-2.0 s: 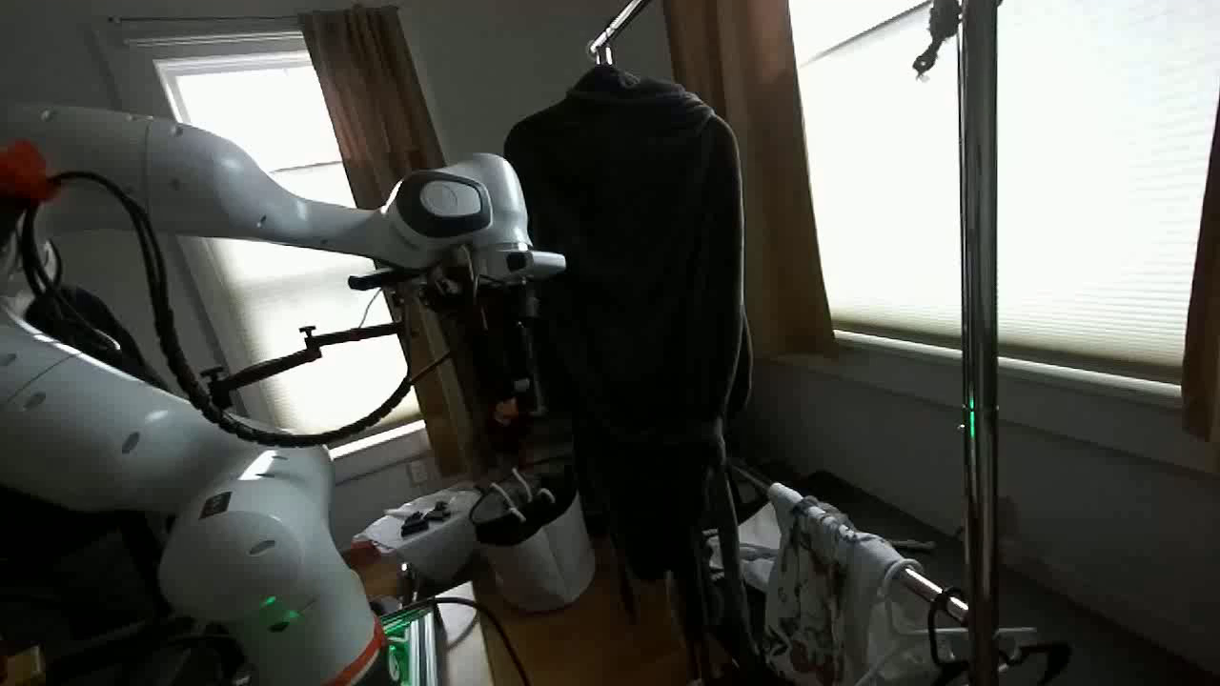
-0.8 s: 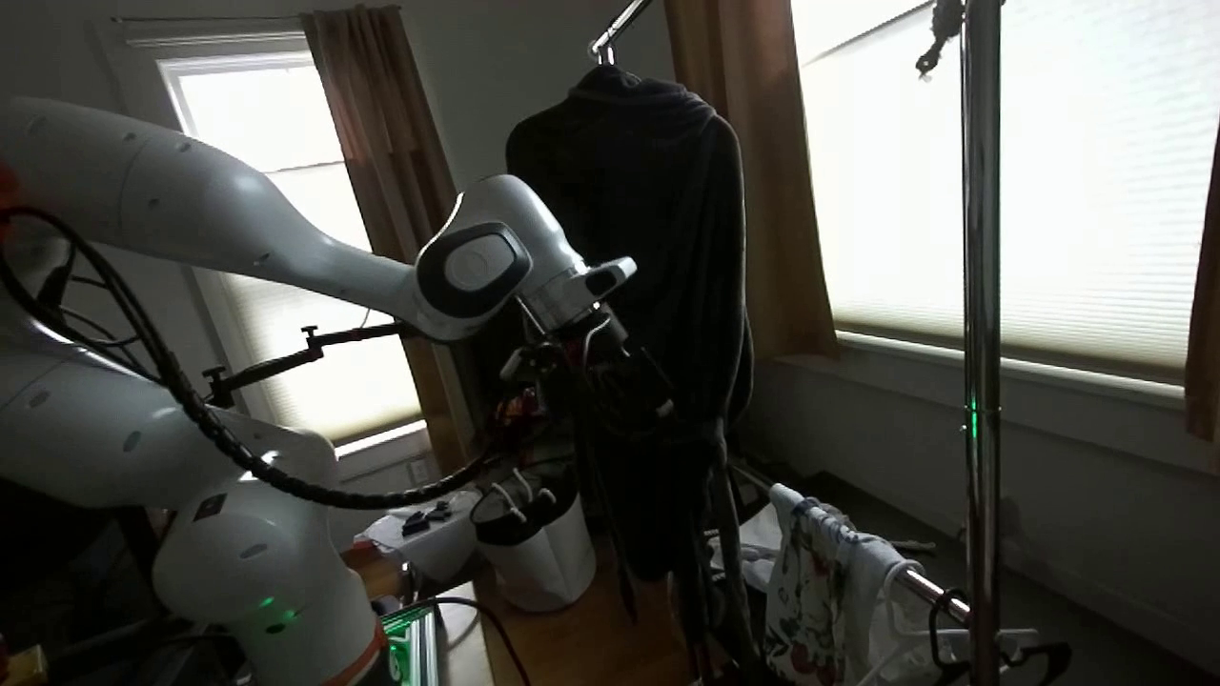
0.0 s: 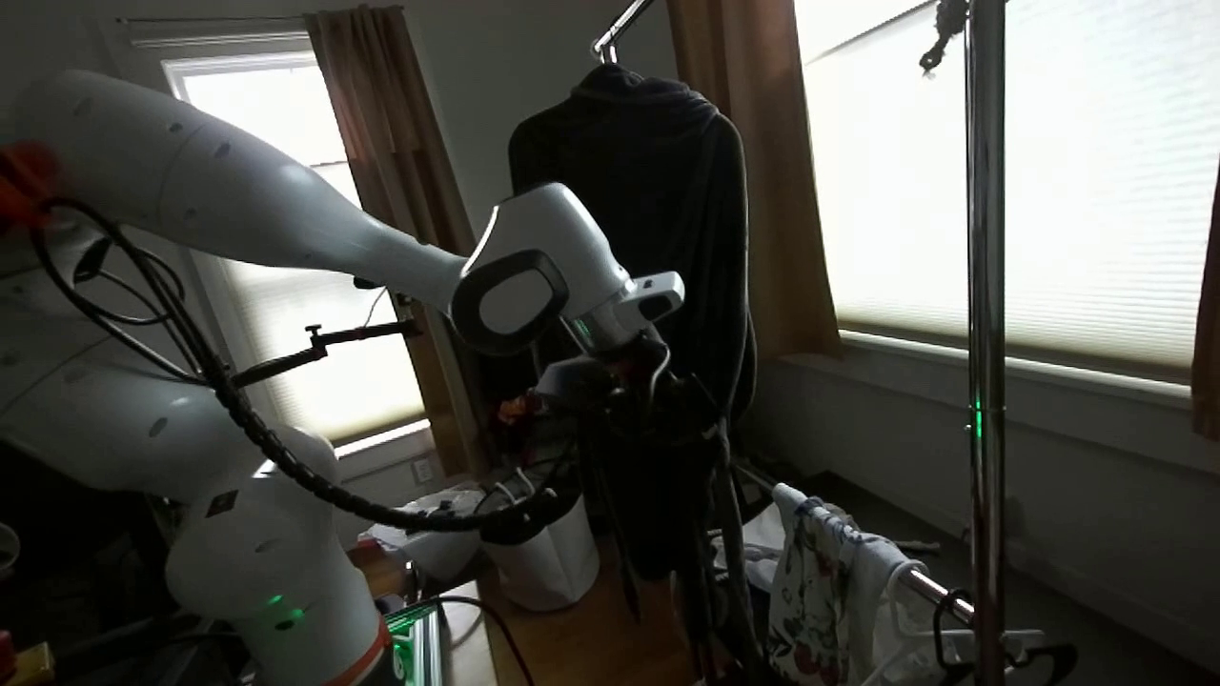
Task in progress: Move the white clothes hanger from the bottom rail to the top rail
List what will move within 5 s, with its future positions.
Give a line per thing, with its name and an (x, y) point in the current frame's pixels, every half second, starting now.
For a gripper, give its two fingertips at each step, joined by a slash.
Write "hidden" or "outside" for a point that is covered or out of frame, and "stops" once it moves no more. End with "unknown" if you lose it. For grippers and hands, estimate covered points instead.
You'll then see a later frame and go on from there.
gripper: (719, 451)/(672, 441) (708, 565)/(664, 526) (658, 623)/(633, 568) (661, 639)/(645, 577) outside/(676, 681) outside outside/(749, 667) outside outside outside outside

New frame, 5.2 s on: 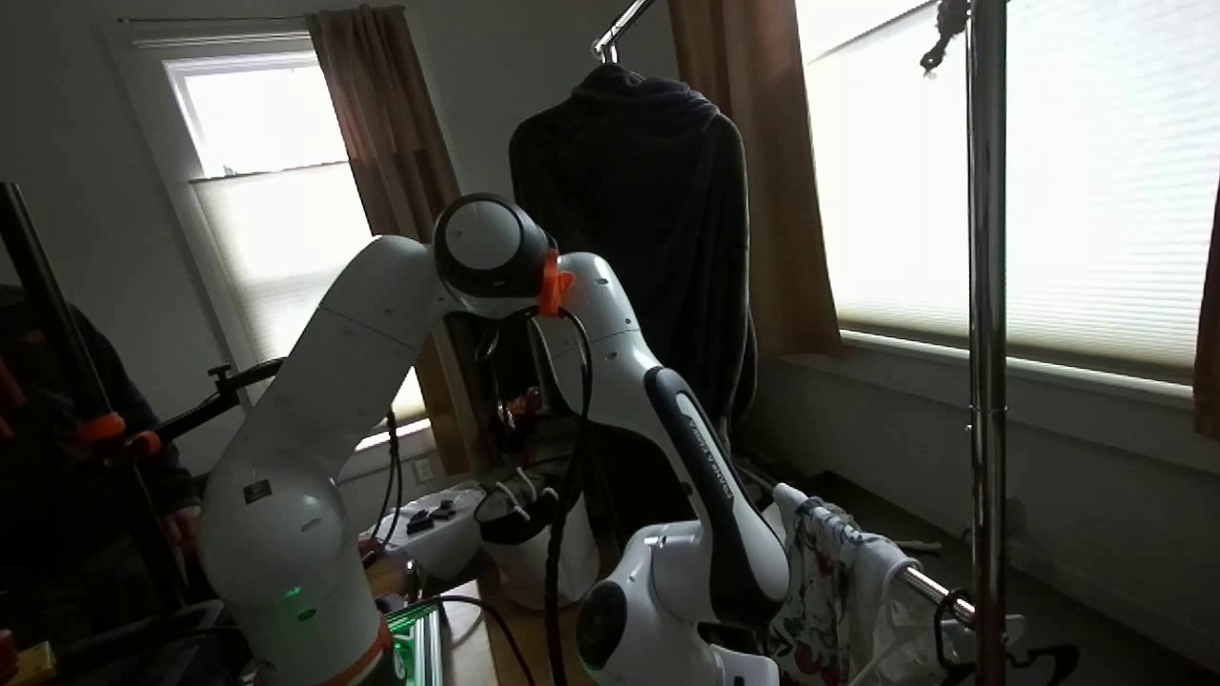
white clothes hanger: (925, 652) (934, 652) (875, 645) (781, 647) (793, 649) (816, 633) (798, 618) (771, 639) (753, 636) (738, 615) (709, 610)
gripper: outside outside outside outside outside outside outside outside (641, 684)/(639, 684) (642, 684)/(639, 684) (608, 662)/(605, 662)

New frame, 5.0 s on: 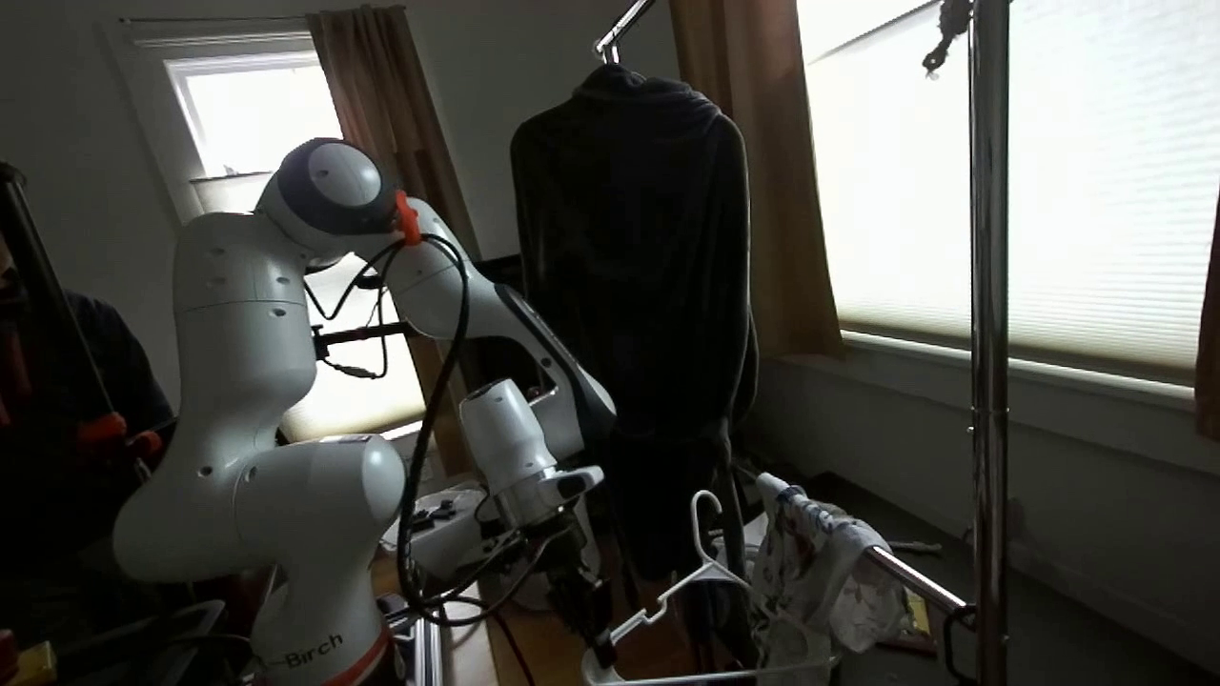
white clothes hanger: (709, 610) (725, 545) (712, 536) (697, 531) (663, 527) (624, 523) (594, 519) (575, 513) (558, 500) (563, 477) (576, 451)
floral white garment: (816, 577) (830, 577) (811, 568) (790, 558) (764, 542) (737, 525) (718, 513) (709, 508) (718, 512) (754, 532) (747, 528)
gripper: (608, 662)/(605, 662) (621, 613)/(620, 612) (624, 606)/(622, 605) (614, 588)/(611, 589) (613, 586)/(610, 587) (568, 571)/(565, 571) (526, 568)/(523, 568) (511, 560)/(507, 561) (488, 548)/(485, 548) (466, 529)/(465, 529) (461, 520)/(460, 519)

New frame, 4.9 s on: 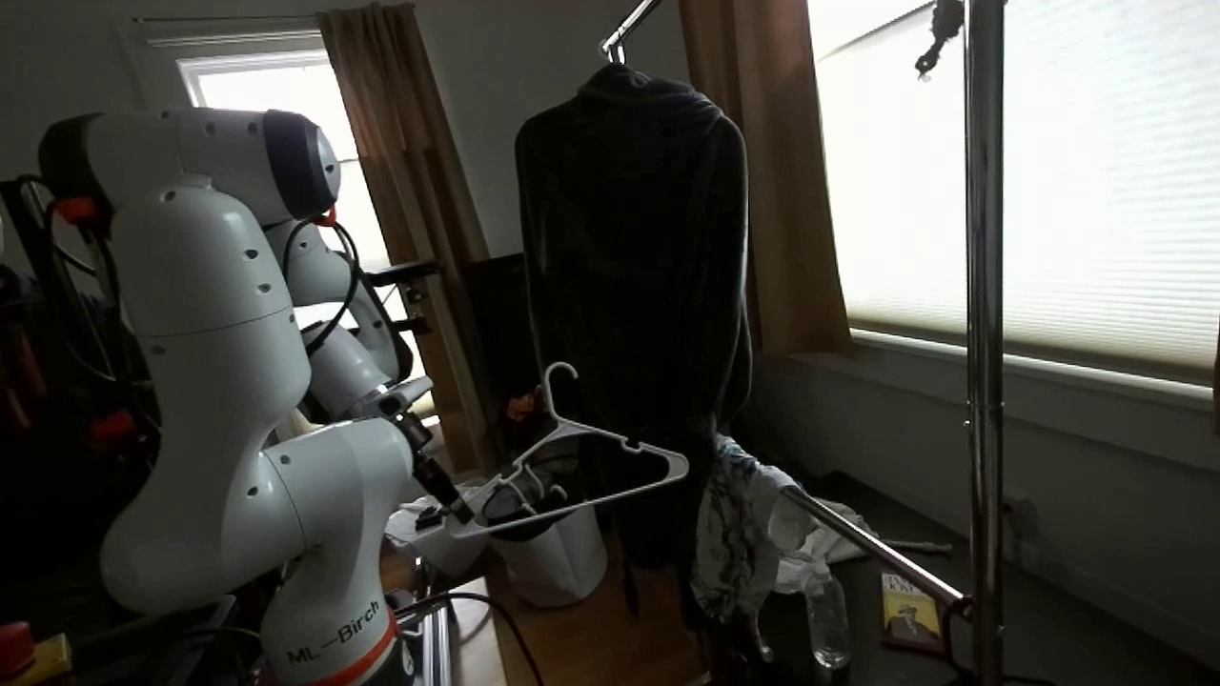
white clothes hanger: (568, 461) (598, 419) (616, 364) (602, 322) (612, 313) (624, 302) (663, 258) (716, 187) (731, 192) (740, 175) (753, 147)
gripper: (461, 521)/(460, 521) (491, 483)/(491, 482) (532, 440)/(531, 440) (522, 394)/(521, 394) (525, 396)/(524, 397) (531, 380)/(530, 380) (546, 361)/(544, 362) (605, 274)/(603, 276) (618, 283)/(616, 284) (621, 279)/(620, 281) (661, 224)/(659, 226)

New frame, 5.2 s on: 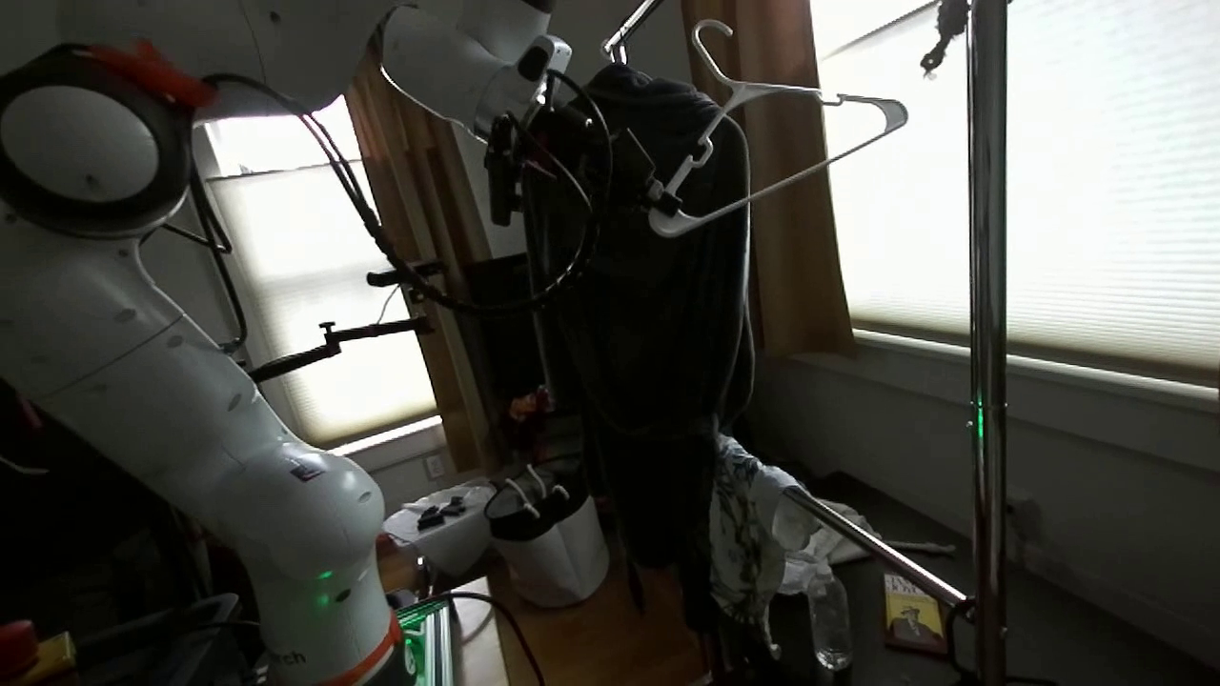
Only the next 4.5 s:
white clothes hanger: (759, 135) (718, 93) (676, 51) (683, 52) (696, 57) (703, 54) (714, 57) (705, 73) (692, 78) (690, 76)
gripper: (669, 208)/(667, 211) (648, 113)/(646, 118) (633, 101)/(631, 106) (642, 111)/(639, 114) (662, 140)/(659, 143) (657, 134)/(654, 137) (671, 133)/(668, 135) (687, 150)/(675, 155) (648, 82)/(617, 104) (612, 121)/(595, 135)

